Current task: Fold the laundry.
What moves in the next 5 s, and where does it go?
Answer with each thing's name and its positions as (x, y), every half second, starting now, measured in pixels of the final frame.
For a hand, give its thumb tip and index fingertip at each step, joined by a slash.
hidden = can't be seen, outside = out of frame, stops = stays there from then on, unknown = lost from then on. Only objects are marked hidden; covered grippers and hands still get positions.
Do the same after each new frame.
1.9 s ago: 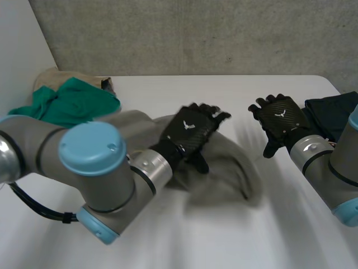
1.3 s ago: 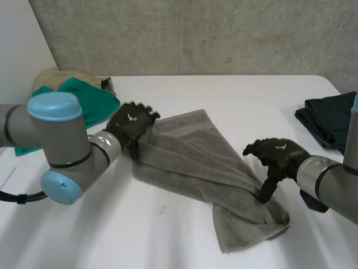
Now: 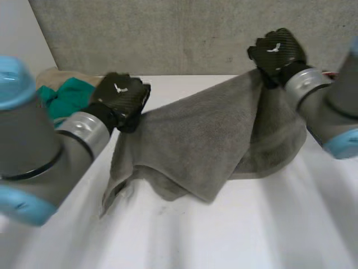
gray towel: (204, 140) (185, 147) (186, 147) (188, 150) (190, 151) (192, 152) (193, 150) (182, 36) (201, 132) stops
left robot hand: (134, 127)/(143, 109) (131, 137)/(139, 119) (131, 140)/(139, 122) (117, 166)/(128, 138) (106, 180)/(119, 147) (110, 145)/(115, 130) (115, 127)/(123, 112) (104, 40)/(107, 21) (119, 146)/(128, 127) (116, 142)/(123, 124) (113, 142)/(120, 124)
right robot hand: (268, 84)/(257, 66) (239, 112)/(227, 63) (217, 196)/(211, 161) (237, 172)/(228, 146) (257, 149)/(245, 130) (281, 131)/(267, 113) (284, 124)/(268, 111) (268, 49)/(252, 25) (268, 173)/(230, 142) (270, 177)/(254, 149) (269, 177)/(266, 153)

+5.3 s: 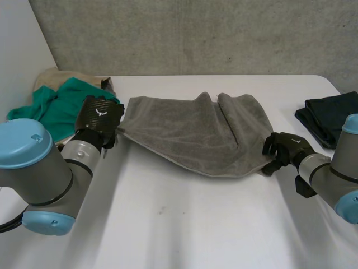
gray towel: (201, 132) (203, 141) (208, 152) (197, 84) (197, 125) (208, 174) (207, 159) (207, 156) (207, 156) (207, 156) (229, 161)
left robot hand: (111, 145)/(119, 127) (103, 173)/(115, 152) (104, 156)/(117, 137) (104, 69)/(109, 51) (102, 159)/(110, 142) (109, 180)/(117, 166) (124, 131)/(134, 109) (121, 140)/(133, 99) (120, 148)/(133, 102) (120, 153)/(134, 105) (117, 150)/(131, 101)
right robot hand: (265, 171)/(265, 152) (300, 161)/(289, 147) (304, 150)/(289, 134) (293, 70)/(284, 51) (302, 152)/(289, 135) (311, 179)/(296, 164) (288, 135)/(277, 113) (307, 171)/(291, 133) (312, 181)/(296, 145) (312, 180)/(298, 150) (334, 151)/(328, 139)

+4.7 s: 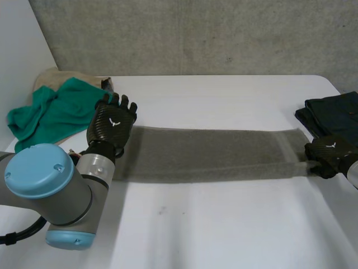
gray towel: (208, 155) (244, 165) (217, 165) (208, 165) (208, 166) (207, 167) (201, 167) (192, 168) (187, 169) stops
left robot hand: (120, 153)/(134, 105) (116, 149)/(129, 98) (112, 149)/(127, 97) (153, 152)/(175, 96) (156, 155)/(177, 99) (147, 158)/(165, 104) (154, 152)/(169, 98) (166, 150)/(181, 96) (159, 190)/(173, 147) (163, 148)/(190, 92) (166, 138)/(199, 79)
right robot hand: (313, 170)/(309, 157) (348, 138)/(340, 127) (194, 174)/(181, 164) (221, 178)/(204, 138) (244, 171)/(228, 133) (251, 164)/(238, 140) (242, 158)/(229, 124) (222, 159)/(210, 108) (210, 187)/(199, 148) (210, 191)/(195, 140) (202, 195)/(185, 145)

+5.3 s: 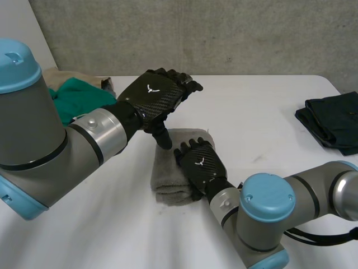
gray towel: (185, 166) (234, 146) (284, 125) (334, 104) (336, 110) stops
green towel: (60, 114) (60, 114) (60, 114) (60, 114) (60, 114) (60, 114) (60, 114) (128, 119) (184, 142) (202, 173) (202, 173)
left robot hand: (167, 146)/(200, 88) (169, 147)/(202, 89) (171, 148)/(204, 89) (173, 150)/(205, 90) (178, 150)/(211, 89) (127, 84)/(139, 16) (74, 102)/(79, 69) (129, 118)/(138, 90) (159, 155)/(173, 120) (147, 211)/(164, 173) (162, 210)/(175, 174)
right robot hand: (195, 197)/(177, 153) (249, 169)/(234, 132) (302, 140)/(292, 111) (356, 112)/(350, 90) outside (346, 40)/(357, 11) (239, 149)/(221, 97) (247, 161)/(231, 111) (264, 168)/(244, 119) (280, 194)/(251, 149) (286, 192)/(252, 159)

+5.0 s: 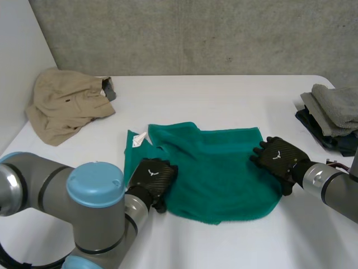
green towel: (202, 173) (202, 146) (198, 136) (185, 163) (185, 163) (185, 162) (188, 160) (193, 158) (185, 92) (187, 60) (193, 103)
left robot hand: (162, 210)/(175, 174) (155, 147)/(163, 123) (134, 108)/(140, 85) (125, 144)/(132, 111) (127, 162)/(135, 130) (130, 167)/(138, 138) (121, 159)/(128, 137) (117, 155)/(124, 138) (93, 65)/(98, 56) (83, 54)/(87, 40) (99, 120)/(108, 91)
right robot hand: (286, 192)/(252, 159) (285, 135)/(268, 116) (272, 105)/(256, 76) (240, 168)/(223, 124) (235, 186)/(230, 142) (229, 174)/(226, 151) (252, 159)/(243, 142) (264, 151)/(254, 134) (276, 68)/(269, 54) (276, 60)/(266, 39) (267, 133)/(254, 109)

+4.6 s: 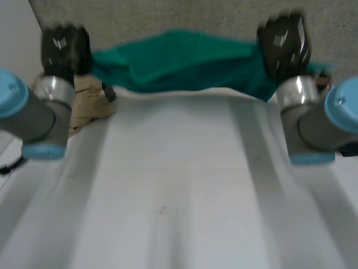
green towel: (190, 64) (194, 112) (196, 132) (195, 132) (197, 150) (200, 166) (199, 164) (199, 164) (200, 162) (205, 158) (204, 159)
left robot hand: (85, 70)/(89, 53) (103, 132)/(113, 100) (111, 173)/(125, 141) (114, 176)/(126, 151) (96, 196)/(115, 168) (94, 214)/(117, 177) (119, 212)/(138, 169) (120, 228)/(138, 183) (120, 220)/(135, 185) (110, 190)/(120, 168) (114, 204)/(125, 176)
right robot hand: (274, 76)/(262, 50) (265, 147)/(252, 123) (262, 177)/(248, 153) (262, 178)/(248, 154) (288, 188)/(270, 167) (307, 189)/(288, 172) (296, 174)/(282, 159) (295, 173)/(282, 156) (295, 170)/(283, 155) (300, 169)/(288, 154) (300, 170)/(288, 155)

